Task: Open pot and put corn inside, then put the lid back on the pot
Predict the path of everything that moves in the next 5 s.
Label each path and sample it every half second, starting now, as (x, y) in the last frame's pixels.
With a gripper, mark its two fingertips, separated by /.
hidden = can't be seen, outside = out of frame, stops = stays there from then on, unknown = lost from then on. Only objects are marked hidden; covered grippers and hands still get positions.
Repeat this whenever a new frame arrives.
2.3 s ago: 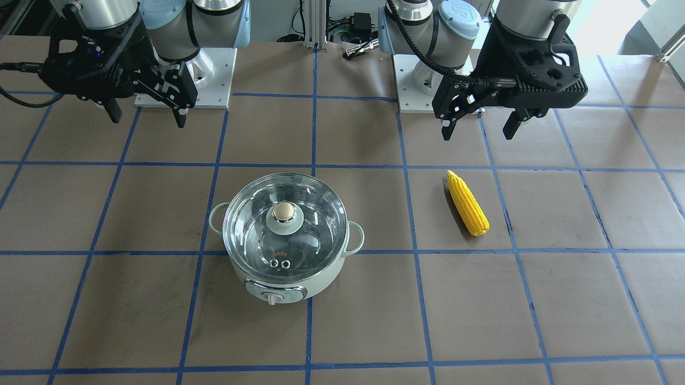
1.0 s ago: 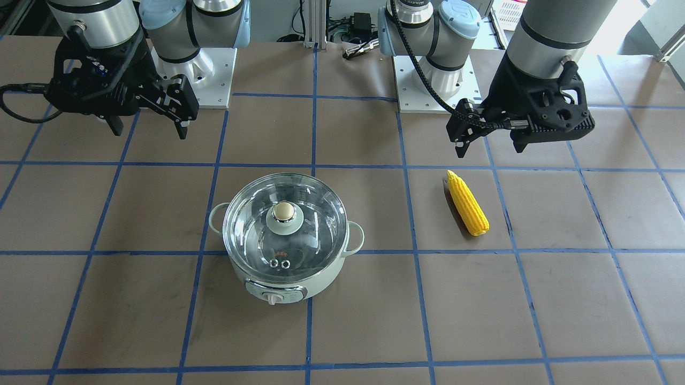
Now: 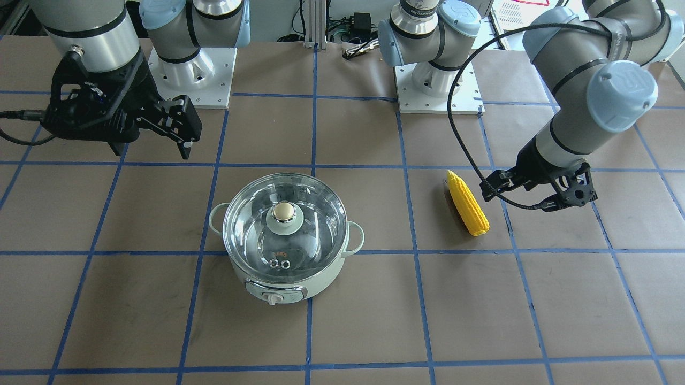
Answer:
glass pot lid: (285, 225) (285, 225) (285, 225) (285, 225) (273, 217) (256, 207) (212, 188) (168, 169) (156, 164) stops
yellow corn cob: (467, 203) (467, 203) (467, 203) (467, 203) (467, 205) (468, 208) (474, 213) (481, 217) (479, 218) (473, 218) (468, 218)
robot's left gripper: (523, 188)/(486, 198) (492, 212)/(460, 223) (486, 214)/(455, 226) (484, 210)/(455, 222) (475, 213)/(461, 221) (476, 219)/(464, 225) (486, 228)/(473, 234) (493, 231)/(478, 237) (495, 227)/(480, 233) (496, 227)/(481, 233) (488, 230)/(472, 235)
robot's right gripper: (188, 158)/(129, 154) (289, 205)/(238, 201) (306, 220)/(261, 216) (303, 220)/(265, 217) (295, 221)/(270, 218) (263, 191)/(235, 189) (180, 156)/(150, 154) (169, 152)/(138, 150) stops

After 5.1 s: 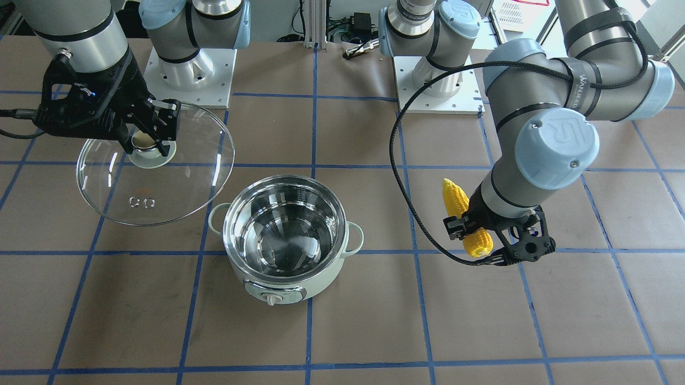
glass pot lid: (155, 164) (155, 163) (155, 162) (153, 161) (151, 161) (150, 161) (150, 161) (149, 161) (153, 170) (181, 187) (264, 218)
yellow corn cob: (467, 218) (399, 210) (332, 202) (308, 220) (296, 235) (289, 237) (284, 238) (279, 238) stops
robot's left gripper: (479, 230)/(463, 235) (401, 206)/(383, 210) (336, 200)/(318, 204) (315, 222)/(297, 226) (307, 234)/(290, 238) (303, 240)/(286, 243) (296, 236)/(279, 239) (305, 234)/(267, 240) (317, 229)/(269, 236) (363, 234)/(314, 244) (441, 196)/(390, 206)
robot's right gripper: (167, 152)/(136, 150) (168, 150)/(137, 148) (168, 150)/(137, 148) (166, 149)/(135, 147) (163, 150)/(132, 148) (163, 150)/(132, 148) (161, 151)/(130, 149) (161, 150)/(130, 148) (161, 150)/(130, 148) (180, 175)/(150, 174) (279, 209)/(252, 207)

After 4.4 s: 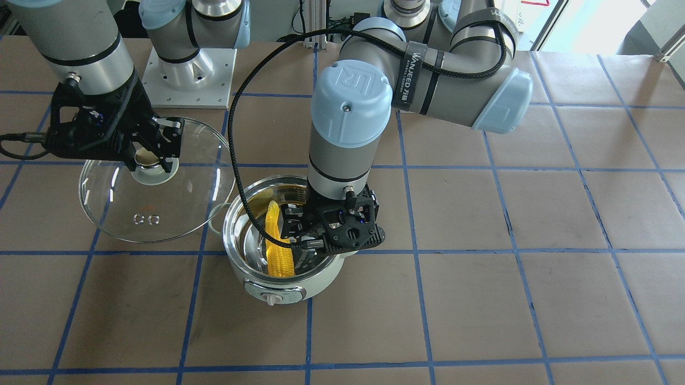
glass pot lid: (157, 179) (245, 211) (269, 220) (277, 222) (285, 224) stops
robot's left gripper: (347, 232)/(298, 242) (421, 212)/(371, 222) (466, 159)/(416, 167) (480, 149)/(431, 157) (482, 149)/(433, 157) (481, 155)/(431, 160) (482, 151)/(432, 155) (481, 154)/(430, 158) stops
robot's right gripper: (169, 165)/(138, 164) (253, 204)/(225, 202) (299, 214)/(274, 212) (300, 216)/(276, 214) (300, 217)/(275, 216) (299, 220)/(275, 219) (299, 221)/(275, 220) (300, 222)/(275, 221) (297, 223)/(271, 222) (304, 218)/(257, 216) (247, 162)/(192, 155)

